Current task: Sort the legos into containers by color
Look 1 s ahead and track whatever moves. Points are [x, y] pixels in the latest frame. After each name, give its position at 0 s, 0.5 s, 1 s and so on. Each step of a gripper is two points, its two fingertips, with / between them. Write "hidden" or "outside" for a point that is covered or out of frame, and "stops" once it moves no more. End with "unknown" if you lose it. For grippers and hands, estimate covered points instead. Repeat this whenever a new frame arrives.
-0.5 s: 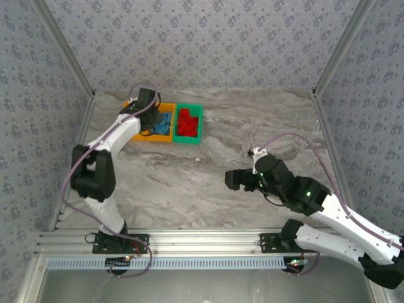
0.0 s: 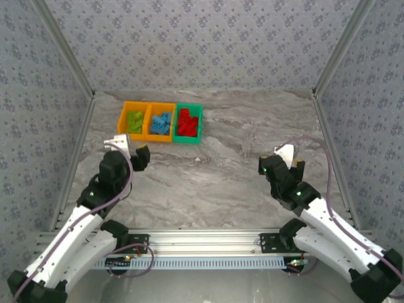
robot's left gripper: [128, 148]/[144, 146] [113, 159]/[137, 159] [115, 152]/[136, 151]
robot's right gripper: [268, 158]/[294, 161] [276, 155]/[298, 159] [272, 145]/[294, 148]

